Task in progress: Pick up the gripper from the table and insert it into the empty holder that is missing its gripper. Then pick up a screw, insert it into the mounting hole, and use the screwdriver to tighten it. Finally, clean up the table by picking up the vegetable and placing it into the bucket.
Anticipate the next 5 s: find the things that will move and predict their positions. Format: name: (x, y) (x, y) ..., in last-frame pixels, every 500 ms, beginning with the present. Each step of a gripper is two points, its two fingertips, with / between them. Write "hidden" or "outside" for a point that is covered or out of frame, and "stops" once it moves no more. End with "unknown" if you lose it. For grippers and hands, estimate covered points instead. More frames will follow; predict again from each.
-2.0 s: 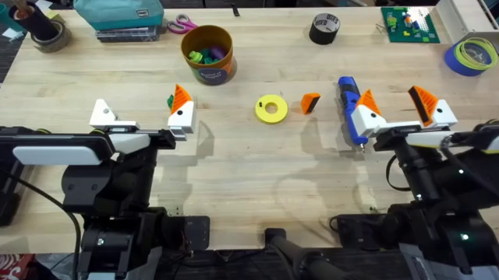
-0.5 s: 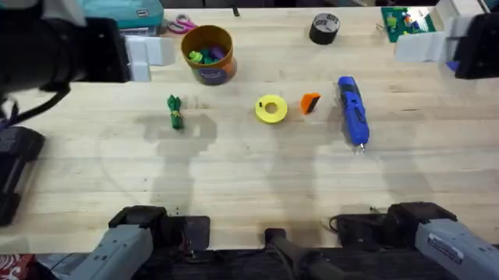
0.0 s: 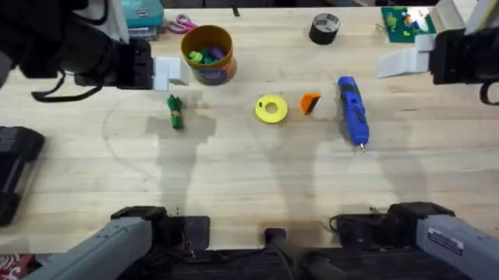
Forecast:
green toy asparagus bundle: (175, 112) (175, 112) (171, 113) (166, 114) stops
robot's left gripper: (129, 79)/(176, 79) (125, 104)/(166, 92) (151, 118)/(184, 107) (172, 115)/(172, 115) (170, 116)/(170, 116) (140, 76)/(140, 76) (132, 70)/(132, 70) (108, 78)/(155, 64) (108, 51)/(158, 51) (112, 3)/(166, 19) outside
robot's right gripper: (381, 72)/(430, 71) (381, 72)/(430, 71) (381, 72)/(430, 71) (381, 72)/(430, 71) (381, 72)/(430, 71) (381, 72)/(430, 71) (381, 72)/(430, 71) (381, 99)/(429, 98) (387, 140)/(437, 138) stops

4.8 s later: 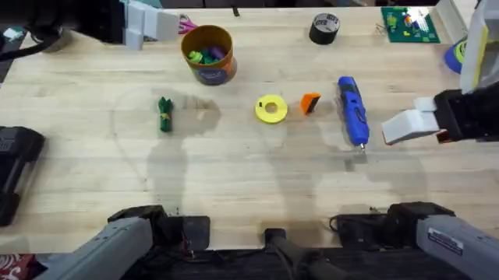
robot's left gripper: (120, 1)/(171, 18) outside/(210, 23) (174, 35)/(219, 61) (175, 62)/(220, 88) (190, 81)/(229, 107) (212, 102)/(244, 133) (235, 122)/(257, 163) (239, 127)/(258, 169) stops
robot's right gripper: (388, 141)/(437, 140) (388, 141)/(437, 140) (388, 141)/(437, 140) (388, 141)/(437, 140) (388, 141)/(437, 140) (388, 141)/(437, 140) (388, 141)/(437, 140) (388, 141)/(437, 140) (388, 141)/(437, 140) (388, 141)/(437, 140) (378, 134)/(424, 135)

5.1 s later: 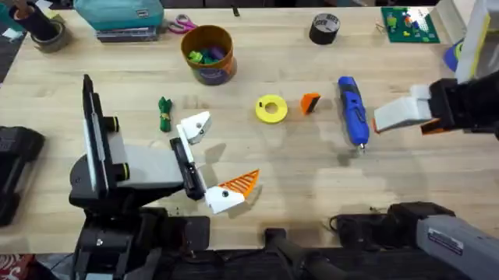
orange gripper finger piece: (310, 103) (310, 103) (310, 103) (310, 103) (310, 103) (310, 103) (310, 103) (314, 92) (319, 78) (314, 62) (295, 42)
robot's right gripper: (376, 129)/(421, 131) (351, 105)/(393, 104) (313, 84)/(352, 75) (297, 84)/(334, 76) (293, 101)/(328, 95) (296, 102)/(330, 97) (302, 102)/(322, 99) (312, 100)/(312, 100) (319, 84)/(319, 84) (329, 58)/(329, 58) (305, 49)/(305, 49)

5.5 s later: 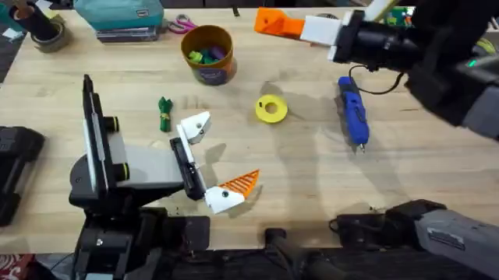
orange gripper finger piece: (275, 23) (269, 55) (264, 88) (253, 111) (244, 123) (239, 127) (232, 132) (228, 135) (228, 135) (225, 132) (222, 138)
robot's right gripper: (285, 28)/(285, 28) (280, 60)/(280, 60) (274, 94)/(274, 94) (268, 111)/(268, 111) (259, 121)/(259, 121) (255, 123)/(255, 123) (248, 128)/(248, 128) (243, 133)/(243, 133) (242, 133)/(242, 133) (241, 129)/(241, 129) (238, 133)/(238, 133)

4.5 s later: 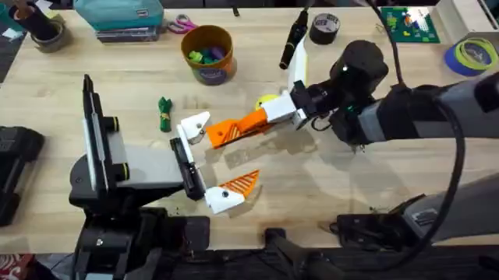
orange gripper finger piece: (225, 132) (222, 138) (221, 135) (221, 134) (221, 134) (221, 134) (221, 134) (221, 134) (220, 131) (217, 131) (214, 130)
robot's right gripper: (241, 129)/(241, 129) (238, 133)/(238, 133) (237, 131)/(237, 131) (237, 130)/(237, 130) (237, 130)/(237, 130) (236, 130)/(236, 130) (236, 130)/(236, 130) (236, 130)/(236, 130) (234, 127)/(234, 127) (232, 127)/(232, 127) (228, 129)/(228, 129)

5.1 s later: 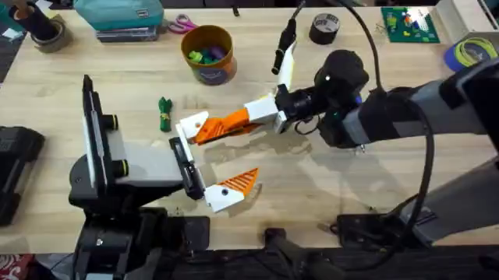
robot's right gripper: (226, 128)/(226, 128) (221, 124)/(221, 124) (218, 123)/(218, 123) (218, 123)/(218, 123) (216, 115)/(220, 130) (218, 111)/(223, 129) (256, 88)/(260, 111) (279, 91)/(300, 99) (314, 75)/(348, 63) (324, 107)/(358, 86) (316, 110)/(347, 91)

